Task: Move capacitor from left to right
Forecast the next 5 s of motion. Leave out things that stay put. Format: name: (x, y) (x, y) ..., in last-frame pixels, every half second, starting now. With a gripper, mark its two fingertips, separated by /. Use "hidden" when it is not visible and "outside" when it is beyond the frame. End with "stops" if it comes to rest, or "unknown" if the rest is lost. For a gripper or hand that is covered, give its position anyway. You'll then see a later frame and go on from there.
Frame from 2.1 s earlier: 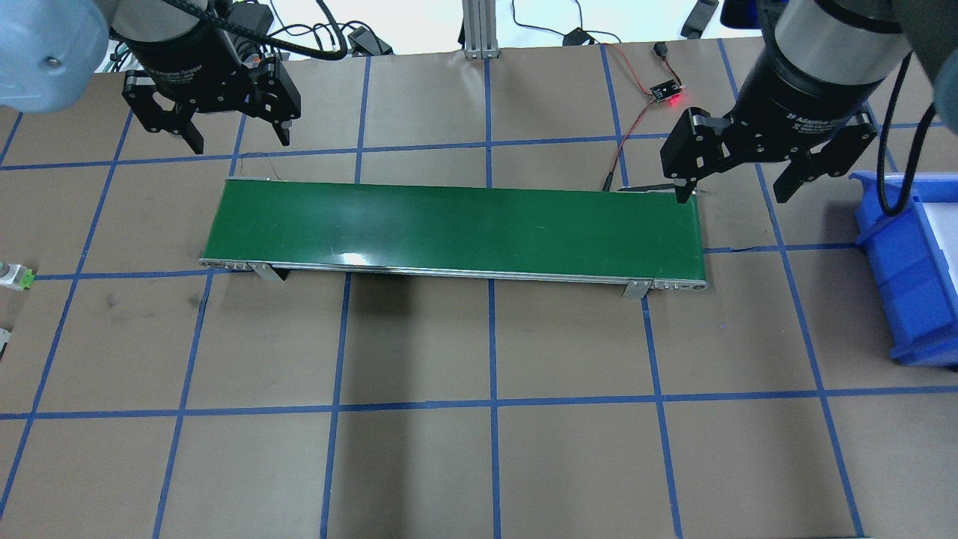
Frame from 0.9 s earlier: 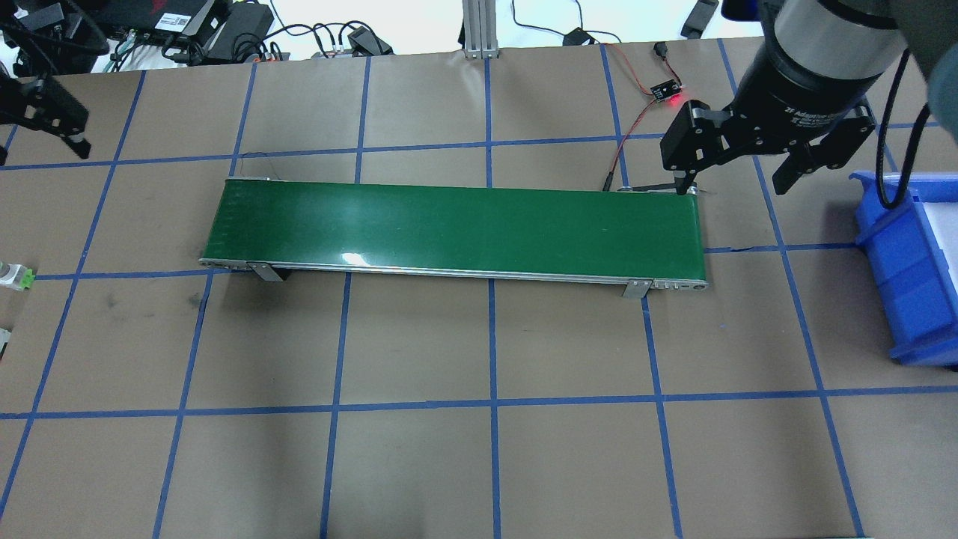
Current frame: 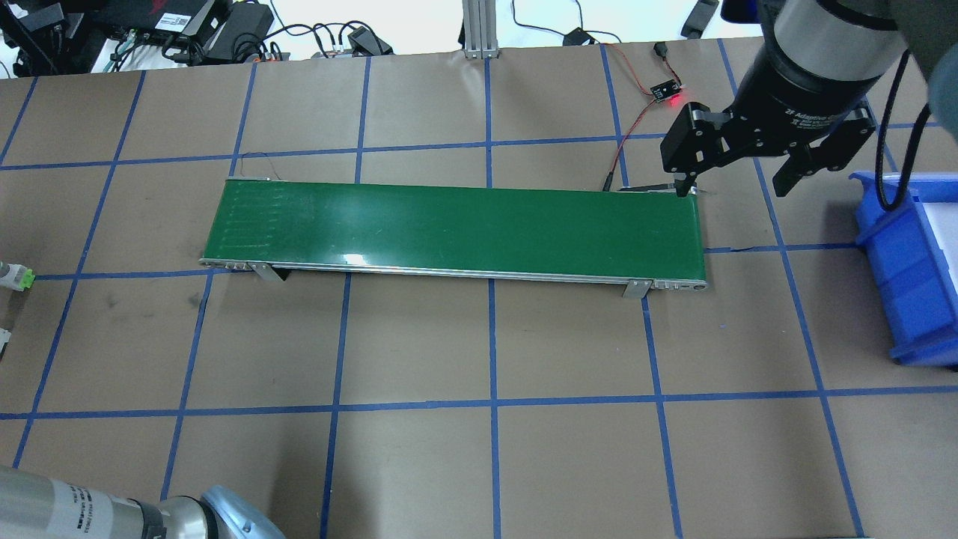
black cylindrical capacitor: hidden hidden hidden hidden hidden hidden hidden hidden hidden (63, 155) (178, 166)
robot's left gripper: outside outside outside outside outside outside outside outside outside (57, 148)/(82, 147) (185, 166)/(207, 166)

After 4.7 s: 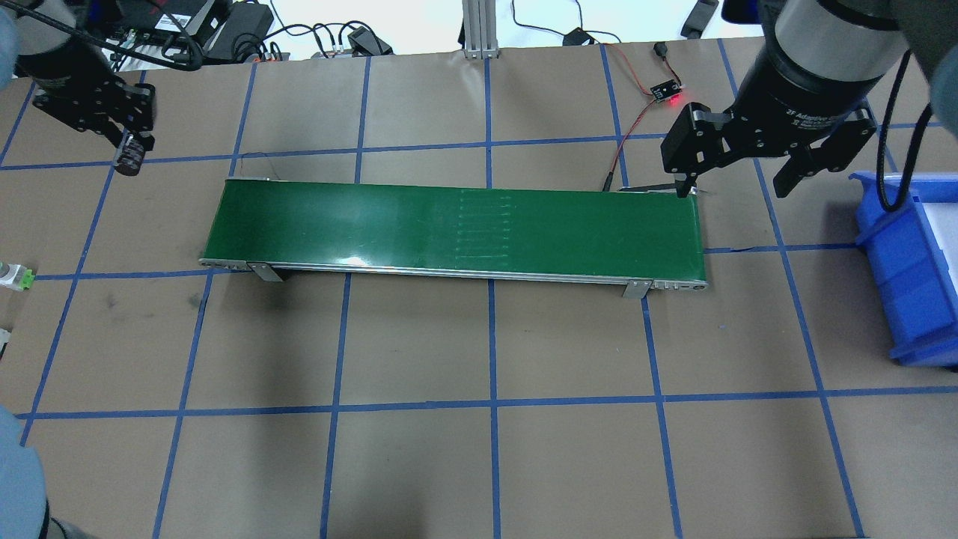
black cylindrical capacitor: (130, 153) (216, 177) (234, 197) (250, 212) (263, 214) (288, 216) (314, 217) (341, 219) (363, 220) (388, 221) (413, 222)
robot's left gripper: (127, 148)/(151, 148) (211, 171)/(231, 173) (235, 196)/(253, 198) (242, 209)/(261, 210) (242, 198)/(284, 198) (256, 191)/(315, 188) (242, 167)/(312, 161) (236, 165)/(312, 158) (235, 139)/(313, 132) (230, 133)/(308, 126) (217, 130)/(297, 125)
robot's right gripper: (682, 190)/(772, 190) (682, 191)/(772, 191) (683, 191)/(773, 191) (683, 191)/(772, 191) (683, 192)/(773, 192) (683, 192)/(773, 192) (673, 202)/(750, 197) (650, 195)/(716, 191) (637, 198)/(698, 195) (624, 204)/(684, 203) (626, 204)/(686, 203)

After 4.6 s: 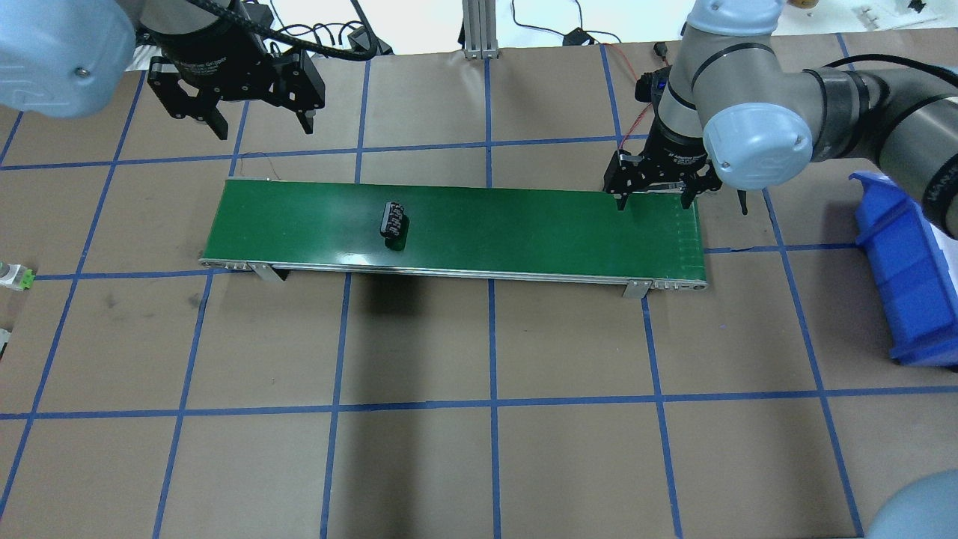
black cylindrical capacitor: (392, 222) (418, 222) (444, 223) (471, 223) (496, 224) (522, 225) (549, 226) (575, 227) (602, 228) (629, 226) (665, 215)
robot's left gripper: (228, 133)/(307, 127) (216, 130)/(296, 126) (217, 130)/(297, 125) (216, 129)/(296, 124) (216, 130)/(296, 125) (213, 130)/(294, 125) stops
robot's right gripper: (624, 205)/(683, 204) (626, 204)/(685, 203) (623, 205)/(682, 205) (621, 204)/(681, 203) (603, 202)/(660, 204) (591, 208)/(643, 212) (592, 208)/(644, 213) (593, 210)/(645, 215) (595, 216)/(647, 220) (611, 225)/(648, 227) (645, 213)/(664, 213)

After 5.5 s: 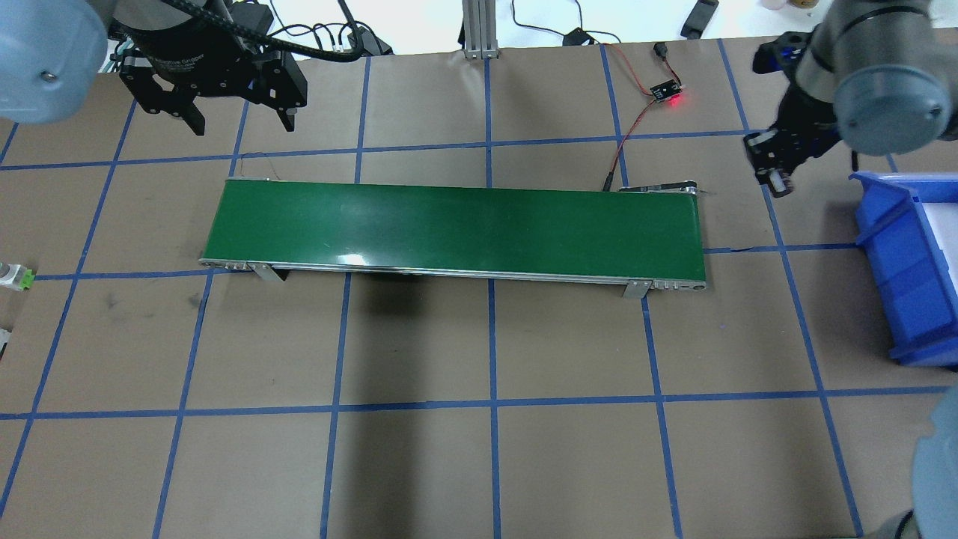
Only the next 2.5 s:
black cylindrical capacitor: (777, 178) (946, 190) (946, 228) (936, 235) stops
robot's right gripper: (762, 178)/(782, 173) (926, 190)/(945, 180) outside (956, 218)/outside (875, 183)/(941, 162) (722, 172)/(804, 159)

